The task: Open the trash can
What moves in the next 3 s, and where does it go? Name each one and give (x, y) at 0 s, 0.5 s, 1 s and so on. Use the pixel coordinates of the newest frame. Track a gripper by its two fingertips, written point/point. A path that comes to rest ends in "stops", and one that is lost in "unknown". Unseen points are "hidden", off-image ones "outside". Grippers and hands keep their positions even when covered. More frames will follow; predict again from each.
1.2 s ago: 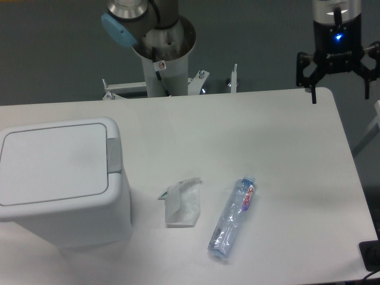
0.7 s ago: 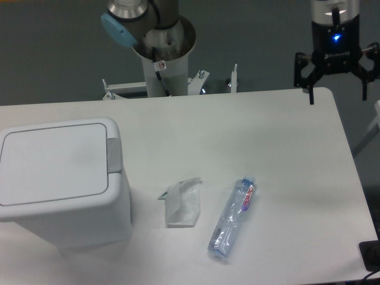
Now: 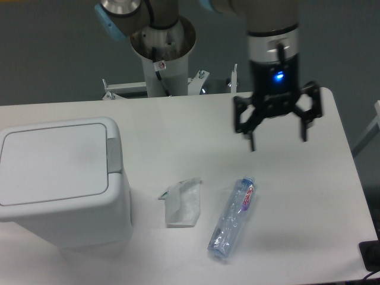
white trash can lid: (54, 164) (54, 164) (54, 164) (54, 164) (49, 158) (14, 158) (5, 161)
gripper: (309, 137)/(261, 145) (201, 169)/(155, 173) (171, 162)/(128, 163) (162, 155)/(119, 155) (160, 156)/(118, 156) (160, 157)/(118, 157) (231, 145)/(185, 153)

